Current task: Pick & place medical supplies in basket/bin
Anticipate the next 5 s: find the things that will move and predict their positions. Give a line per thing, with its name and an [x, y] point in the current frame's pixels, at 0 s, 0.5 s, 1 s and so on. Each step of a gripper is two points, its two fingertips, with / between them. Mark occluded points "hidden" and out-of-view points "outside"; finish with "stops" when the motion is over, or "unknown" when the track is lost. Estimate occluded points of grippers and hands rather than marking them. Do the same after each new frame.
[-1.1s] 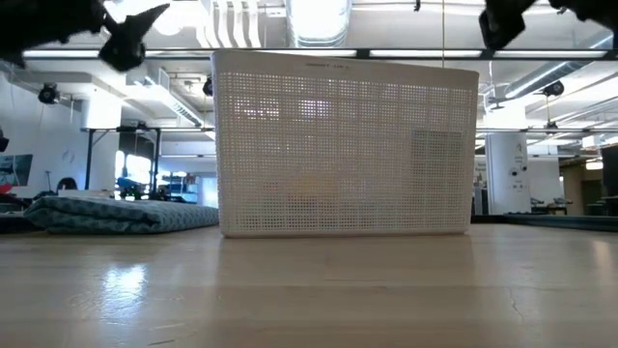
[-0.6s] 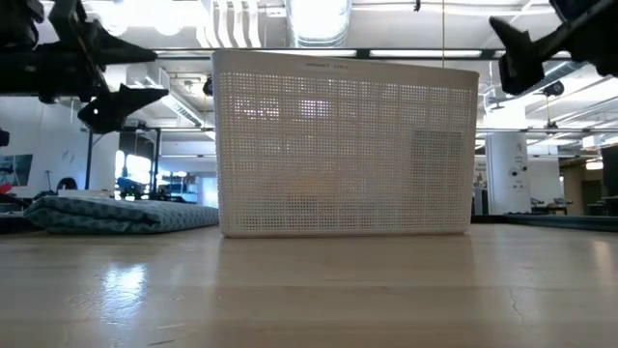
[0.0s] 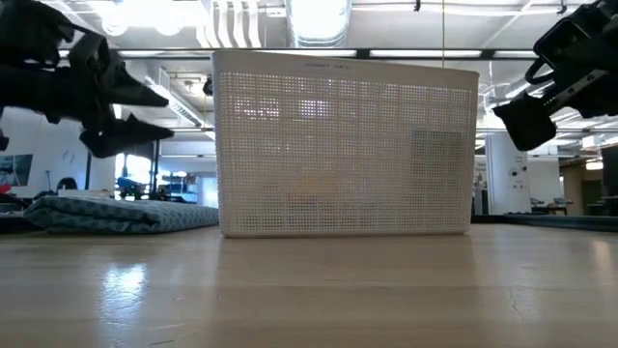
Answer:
robot's left gripper: [172, 129]/[171, 104] [169, 123]/[166, 96] [167, 106]/[162, 76] [168, 115]/[164, 86] [169, 132]/[167, 107] stops
robot's right gripper: [555, 57]/[493, 109] [521, 31]/[479, 79] [512, 15]/[477, 62] [513, 15]/[477, 62] [507, 28]/[473, 74] [506, 27]/[473, 73] [489, 46]/[469, 71] stops

